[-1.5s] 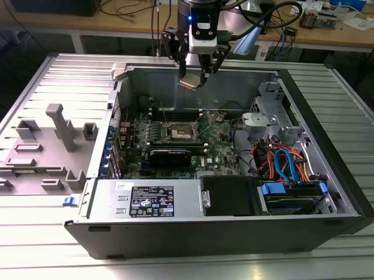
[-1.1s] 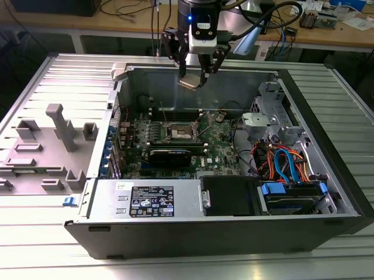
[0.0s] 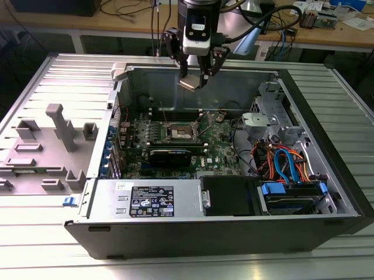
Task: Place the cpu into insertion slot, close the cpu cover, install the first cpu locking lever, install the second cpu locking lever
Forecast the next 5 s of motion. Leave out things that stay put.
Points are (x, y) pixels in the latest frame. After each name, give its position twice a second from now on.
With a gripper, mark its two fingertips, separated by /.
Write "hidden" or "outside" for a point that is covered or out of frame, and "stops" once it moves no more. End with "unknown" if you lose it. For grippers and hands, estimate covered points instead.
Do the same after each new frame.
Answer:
gripper: (201, 85)/(184, 78) (201, 85)/(185, 78) (200, 86)/(185, 78) (200, 88)/(186, 79) (200, 90)/(187, 81) stops

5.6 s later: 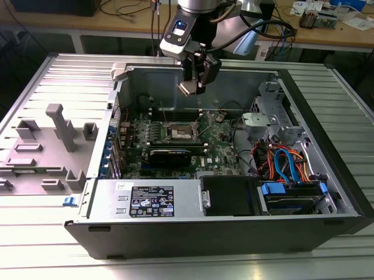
silver CPU chip: (190, 87) (190, 87) (190, 88) (190, 88) (190, 89) (189, 90) (188, 91) (187, 92) (186, 93) stops
gripper: (198, 92)/(188, 82) (198, 92)/(188, 82) (198, 92)/(187, 82) (197, 93)/(188, 82) (197, 94)/(188, 83) (196, 95)/(189, 84) (194, 96)/(187, 85) (193, 98)/(187, 87) (192, 101)/(186, 90) stops

